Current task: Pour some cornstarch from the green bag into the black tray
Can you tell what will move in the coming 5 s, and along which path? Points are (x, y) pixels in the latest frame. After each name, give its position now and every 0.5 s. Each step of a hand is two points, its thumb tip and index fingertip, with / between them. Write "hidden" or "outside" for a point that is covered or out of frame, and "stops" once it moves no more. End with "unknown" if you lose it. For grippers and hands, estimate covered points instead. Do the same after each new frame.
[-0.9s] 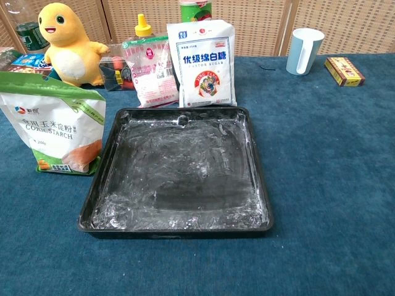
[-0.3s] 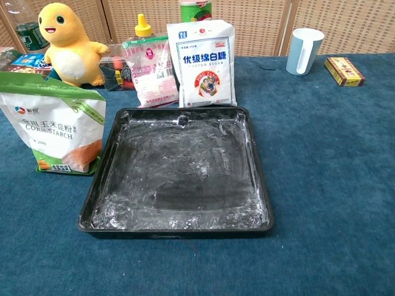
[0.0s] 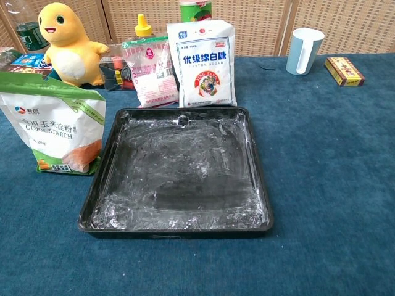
green and white cornstarch bag: (57, 121) (57, 121) (61, 119) (63, 109) (68, 95) (83, 79) (115, 87) (130, 91) (146, 96) (155, 102) (155, 103)
five-fingered robot hand: outside (49, 166)/(44, 121) (63, 163)/(62, 136) (64, 154)/(62, 134) (58, 137)/(58, 120) (59, 103)/(64, 88) (80, 89)/(93, 75) (95, 83)/(112, 71) (115, 83)/(130, 75) (121, 85)/(136, 80) (120, 86)/(136, 81)

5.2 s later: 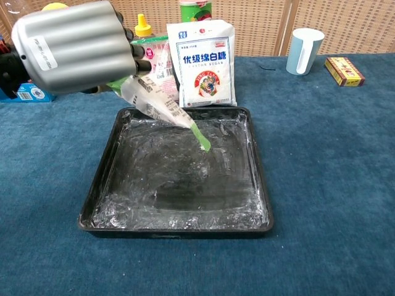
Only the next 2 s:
green and white cornstarch bag: (155, 102) (119, 78) (86, 69) (94, 115) (90, 141)
five-fingered robot hand: (118, 86)/(135, 81) (85, 85)/(97, 71) (54, 101)/(58, 79) (68, 144)/(73, 118) (44, 147)/(57, 67)

